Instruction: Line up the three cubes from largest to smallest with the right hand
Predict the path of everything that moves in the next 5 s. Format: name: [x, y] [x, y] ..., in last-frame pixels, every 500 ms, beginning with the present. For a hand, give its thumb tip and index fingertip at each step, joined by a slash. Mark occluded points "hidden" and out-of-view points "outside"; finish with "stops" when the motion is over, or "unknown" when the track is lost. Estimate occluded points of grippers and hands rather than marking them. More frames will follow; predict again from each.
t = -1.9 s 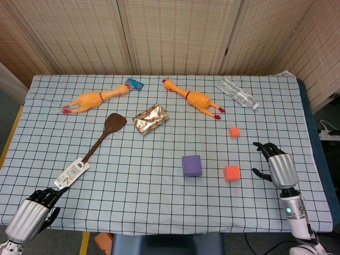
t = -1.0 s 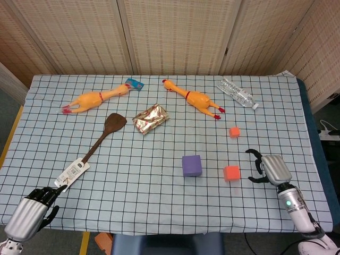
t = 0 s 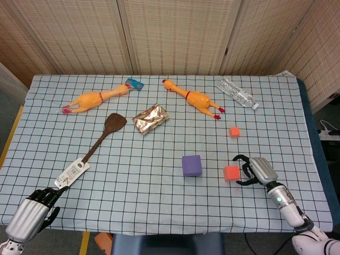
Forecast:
medium orange cube: [232, 173] [232, 173] [232, 172] [227, 169] [218, 167] [213, 165] [212, 166] [211, 166] stops
right robot hand: [237, 182]/[233, 160] [233, 180]/[231, 163] [232, 179]/[231, 164] [225, 175]/[226, 162] [217, 173]/[217, 159] [212, 172]/[212, 158] [211, 172]/[210, 158] [210, 173]/[209, 159] [208, 172]/[208, 158] [207, 172]/[207, 158] [207, 172]/[205, 154]

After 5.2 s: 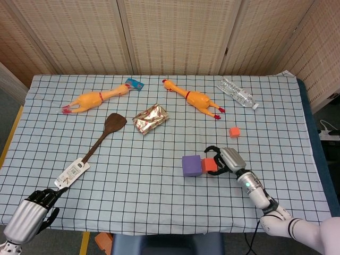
right robot hand: [208, 172]/[205, 151] [209, 173]/[206, 143] [208, 174]/[206, 141] [212, 176]/[207, 143] [216, 175]/[211, 144] [225, 171]/[218, 155] [225, 173]/[218, 174] [220, 177]/[214, 179] [218, 178]/[211, 180] [218, 178]/[211, 180] [221, 176]/[214, 176]

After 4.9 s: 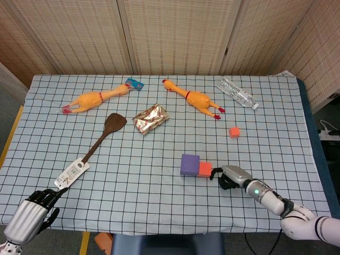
small orange cube: [234, 132] [234, 132] [234, 132] [234, 132] [234, 132] [234, 133] [232, 134] [221, 150] [220, 163] [217, 166] [217, 168]
right robot hand: [218, 178]/[211, 180] [231, 170]/[224, 163] [239, 145]/[240, 122] [235, 139]/[237, 118] [237, 139]/[240, 123] [234, 138]/[236, 127] [231, 138]/[234, 129] [220, 154]/[223, 144] [220, 167]/[222, 157] [217, 171]/[218, 160] [216, 172]/[217, 162]

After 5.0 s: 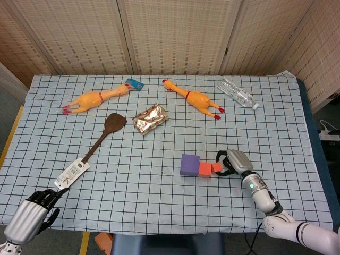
right robot hand: [216, 172]/[217, 162] [217, 174]/[217, 163] [217, 175]/[217, 164] [216, 175]/[215, 162] [220, 177]/[215, 158] [230, 172]/[223, 159] [234, 169]/[224, 159] [239, 169]/[230, 162] [239, 171]/[230, 166] [234, 174]/[224, 170] [232, 175]/[222, 171]

